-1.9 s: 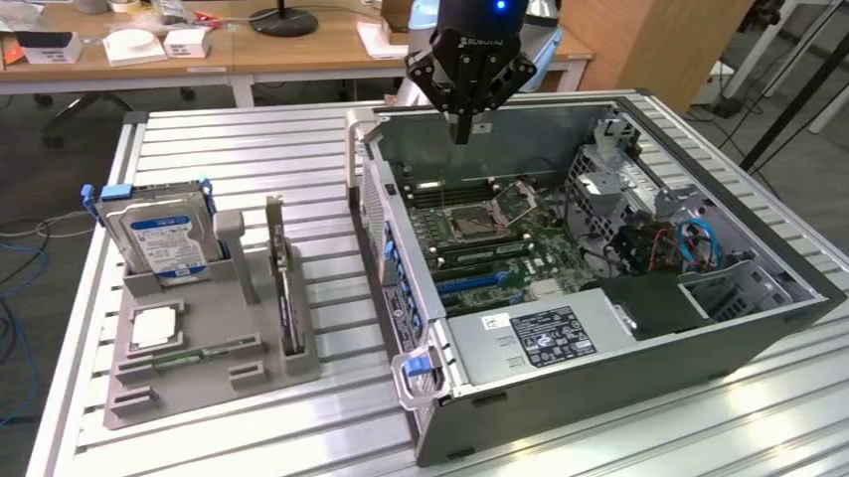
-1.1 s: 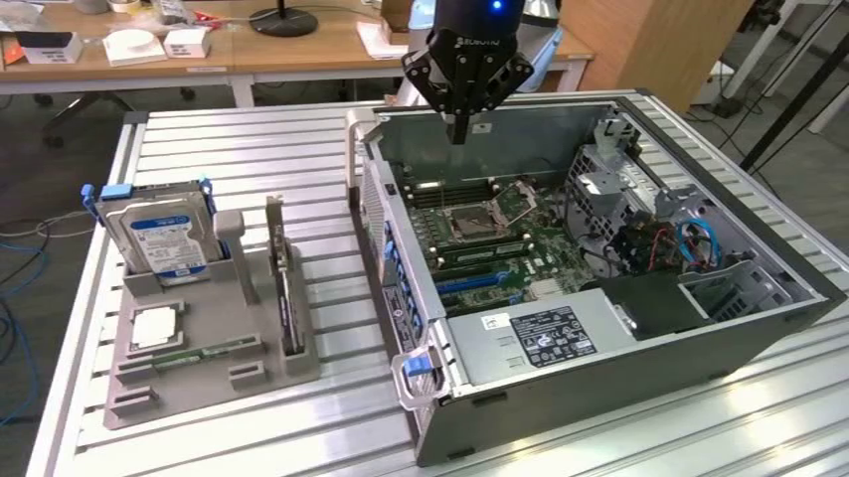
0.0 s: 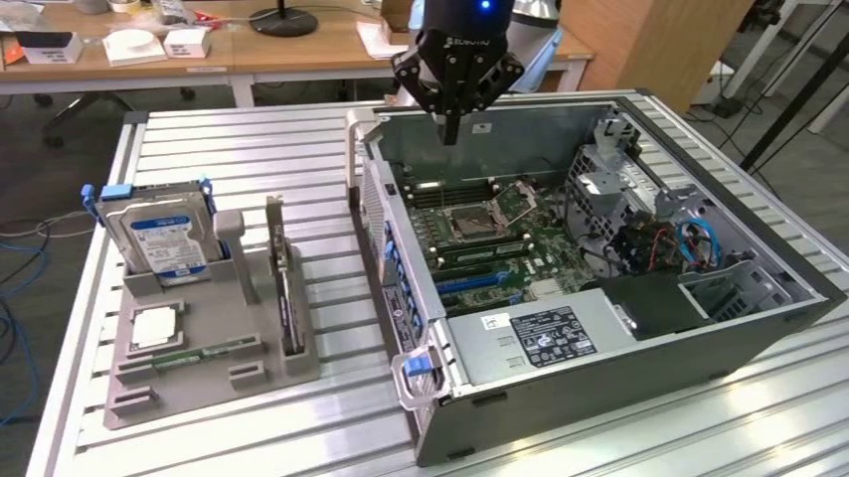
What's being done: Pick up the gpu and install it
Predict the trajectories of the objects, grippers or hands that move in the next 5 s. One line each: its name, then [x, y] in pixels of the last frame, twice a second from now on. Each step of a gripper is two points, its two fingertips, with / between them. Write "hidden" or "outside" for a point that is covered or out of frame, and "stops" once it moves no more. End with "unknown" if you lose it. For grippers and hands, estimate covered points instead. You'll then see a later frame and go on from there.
gripper: [446, 142]/[445, 142] [442, 142]/[442, 142] [439, 142]/[439, 142] [436, 142]/[436, 142] [432, 143]/[432, 143] [428, 143]/[428, 143] [423, 143]/[423, 143] [418, 144]/[418, 144] [413, 144]/[413, 144] [407, 145]/[407, 145] [401, 145]/[400, 145]

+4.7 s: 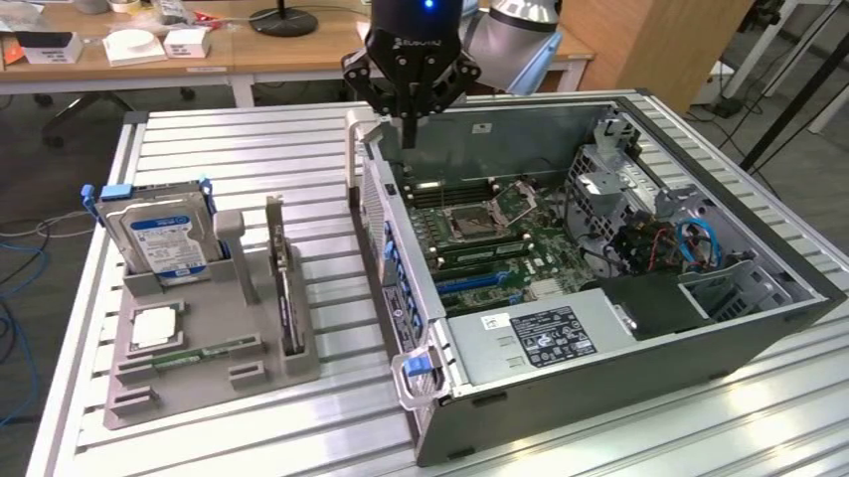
gripper: [404, 145]/[404, 145] [398, 146]/[397, 146] [392, 147]/[391, 147] [387, 149]/[386, 149] [381, 151]/[381, 152] [378, 154]/[377, 154] [374, 155]/[374, 155] [370, 158]/[370, 158] [366, 160]/[365, 160] [362, 163]/[361, 163] [359, 165]/[358, 165]

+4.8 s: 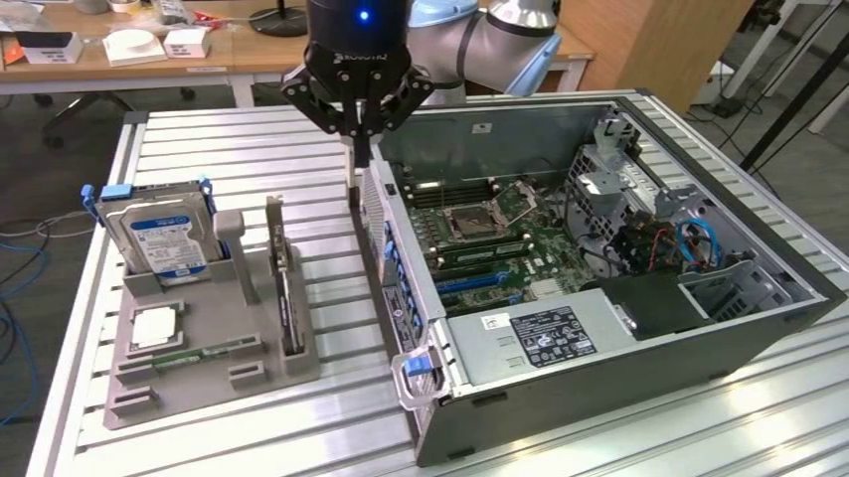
gripper: [360, 164]/[360, 164] [357, 166]/[357, 166] [354, 168]/[354, 168] [352, 169]/[351, 169] [348, 171]/[348, 171] [344, 173]/[343, 173] [339, 175]/[339, 175] [335, 177]/[334, 177] [326, 179]/[326, 179] [322, 180]/[322, 181] [316, 183]/[316, 183]

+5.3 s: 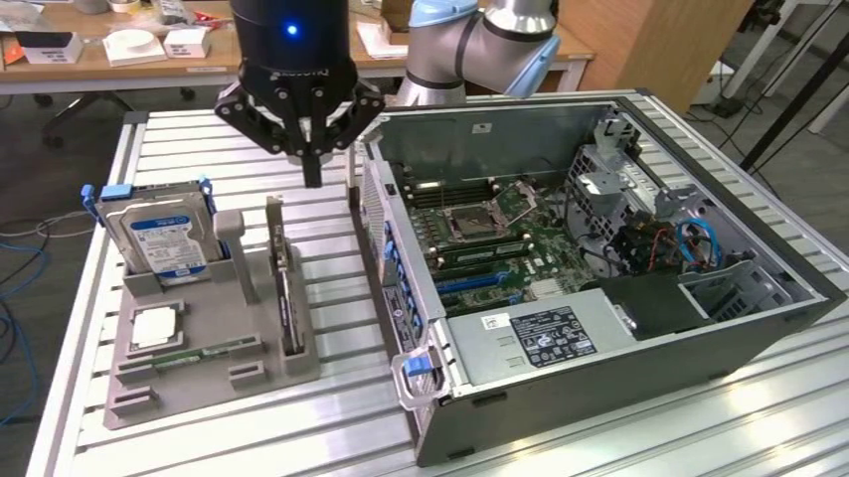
gripper: [311, 184]/[311, 184] [304, 186]/[303, 186] [297, 188]/[296, 188] [296, 189]/[295, 189] [295, 189]/[294, 189] [293, 190]/[292, 190] [288, 190]/[288, 190] [284, 191]/[283, 191] [281, 191]/[281, 191] [278, 192]/[277, 192] [274, 192]/[273, 192]

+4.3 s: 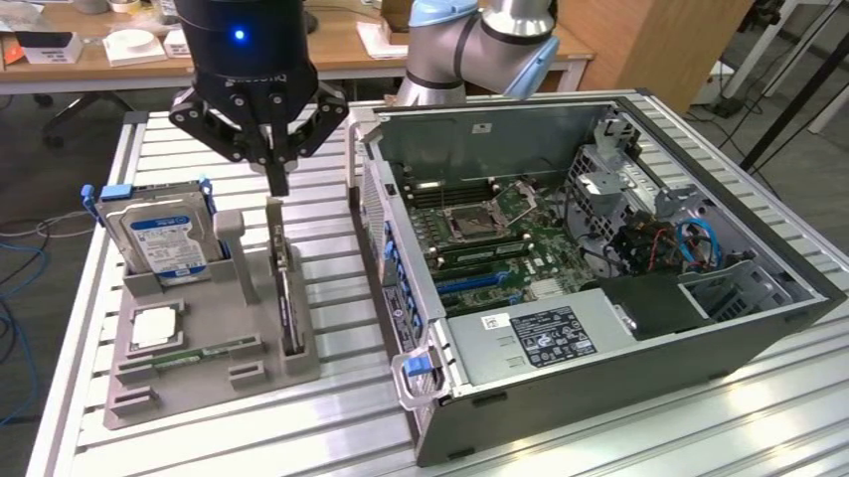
gripper: [280, 191]/[279, 191] [276, 192]/[275, 192] [270, 193]/[269, 193] [265, 194]/[264, 194] [263, 194]/[262, 194] [263, 194]/[262, 194] [263, 194]/[262, 194] [267, 194]/[258, 195] [277, 193]/[247, 195] [287, 191]/[236, 194] [291, 190]/[232, 194]

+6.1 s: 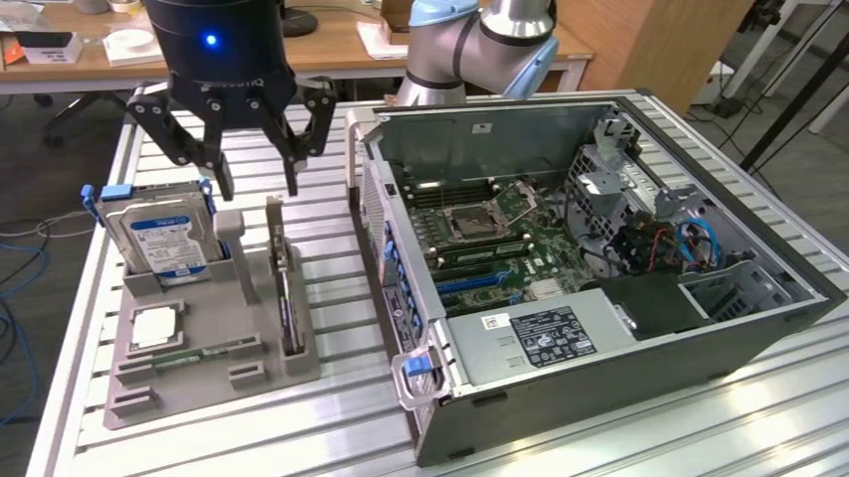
gripper: [291, 192]/[233, 196] [291, 194]/[233, 198] [291, 194]/[233, 198] [291, 195]/[234, 199] [292, 197]/[234, 202] [292, 199]/[235, 203] [292, 201]/[235, 205] [293, 202]/[236, 206] stops

